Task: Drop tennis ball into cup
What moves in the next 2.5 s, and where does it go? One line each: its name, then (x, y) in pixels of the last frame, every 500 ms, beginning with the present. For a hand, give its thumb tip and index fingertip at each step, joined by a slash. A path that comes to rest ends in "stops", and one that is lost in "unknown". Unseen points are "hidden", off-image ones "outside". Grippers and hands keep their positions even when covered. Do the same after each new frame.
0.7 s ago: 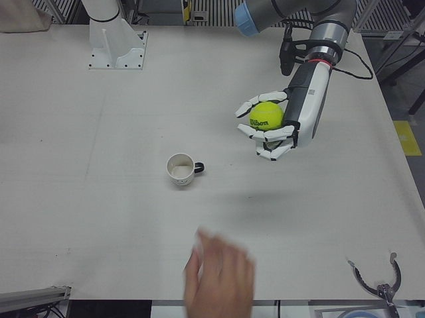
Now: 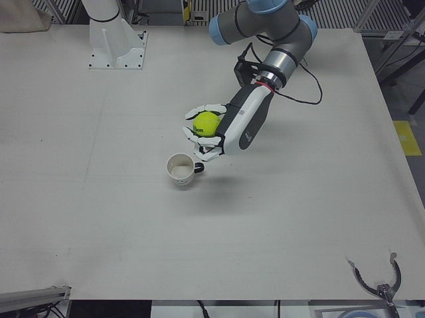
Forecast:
yellow tennis ball: (207, 125) (193, 124) (187, 127) (182, 132) (178, 141) (180, 164)
robot hand: (186, 118)/(183, 128) (175, 116)/(172, 126) (170, 119)/(165, 131) (166, 123)/(159, 137) (165, 127)/(156, 149) (171, 130)/(160, 174)

